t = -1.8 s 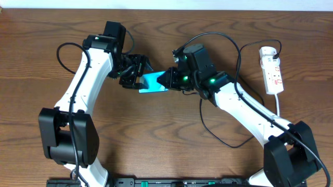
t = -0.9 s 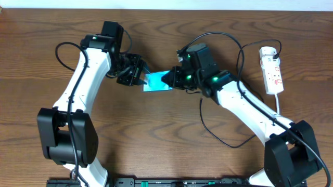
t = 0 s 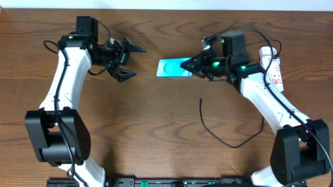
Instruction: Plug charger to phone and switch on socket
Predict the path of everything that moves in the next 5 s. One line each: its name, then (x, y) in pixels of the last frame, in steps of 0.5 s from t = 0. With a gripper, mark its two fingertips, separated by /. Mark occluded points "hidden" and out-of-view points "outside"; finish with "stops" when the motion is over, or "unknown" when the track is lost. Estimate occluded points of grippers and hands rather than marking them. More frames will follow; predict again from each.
blue-screen Galaxy smartphone: (175, 68) (179, 50) (173, 35) (170, 25) (164, 25) (159, 25) (161, 24) (163, 21) (164, 19) stops
robot's left gripper: (136, 72)/(144, 51) (136, 63)/(141, 41) (140, 46)/(144, 23) (150, 34)/(154, 10) (149, 25)/(150, 6) (152, 19)/(154, 3) (160, 18)/(163, 3) (161, 17)/(162, 5) (162, 16)/(163, 6) (162, 15)/(163, 9) (163, 13)/(163, 12)
robot's right gripper: (182, 65)/(182, 65) (188, 47)/(188, 47) (183, 35)/(183, 35) (180, 27)/(180, 27) (169, 28)/(169, 28) (168, 28)/(168, 28) (170, 27)/(170, 27) (172, 25)/(172, 25) (173, 23)/(173, 23) stops

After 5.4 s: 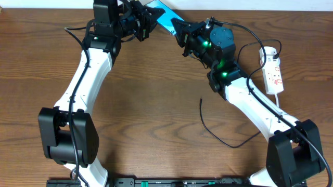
blue-screen Galaxy smartphone: (164, 17) (164, 17) (164, 17) (165, 18) (166, 18) (158, 23) (143, 29) (142, 50) (146, 73) (149, 71) (149, 64)
robot's left gripper: (163, 13)/(163, 12) (163, 13)/(163, 12) (163, 13)/(163, 12) (164, 13)/(164, 12) (165, 13)/(165, 13) (156, 20)/(157, 19) (139, 25)/(140, 24) (140, 47)/(140, 46) (145, 69)/(146, 68) (149, 64)/(149, 64) (148, 53)/(148, 52)
robot's right gripper: (172, 22)/(172, 22) (173, 22)/(173, 22) (173, 22)/(173, 22) (173, 18)/(173, 25) (173, 11)/(175, 30) (184, 13)/(193, 28) (200, 37)/(213, 49) (204, 57)/(229, 61) (191, 75)/(218, 73) (184, 90)/(209, 87) (185, 101)/(208, 99)

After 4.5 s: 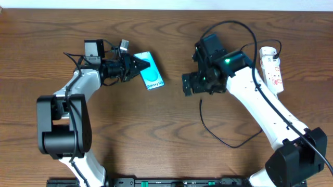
blue-screen Galaxy smartphone: (149, 71) (149, 64) (149, 58) stops
robot's left gripper: (149, 64)/(149, 64) (148, 53)/(148, 52) stops
robot's right gripper: (184, 90)/(209, 87) (185, 101)/(208, 99) (191, 106)/(211, 107) (190, 108)/(208, 111) (189, 103)/(206, 107) (193, 104)/(204, 106) (197, 105)/(201, 106) stops

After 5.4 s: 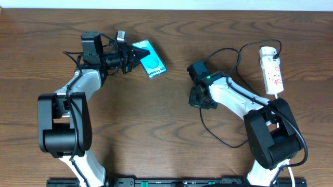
blue-screen Galaxy smartphone: (149, 58) (149, 58) (149, 58) (149, 58) (146, 58) (144, 53) (143, 45) (143, 40) (142, 37) stops
black charger cable: (259, 96) (259, 96) (258, 96) (256, 98) (249, 103) (244, 106) (241, 103) (236, 100) (233, 98) stops
robot's left gripper: (148, 53)/(148, 52) (148, 53)/(148, 52) (148, 53)/(149, 52) (148, 53)/(149, 52) (144, 52)/(144, 51) (143, 50)/(143, 49) (142, 35)/(141, 35) (141, 33)/(141, 33) (140, 30)/(140, 29) stops
robot's right gripper: (198, 104)/(200, 104) (199, 104)/(199, 104) (197, 104)/(197, 104) (186, 101)/(186, 101) (167, 102)/(167, 102) (164, 95)/(164, 95) (167, 82)/(167, 82) (162, 64)/(162, 64) (158, 63)/(158, 63) stops

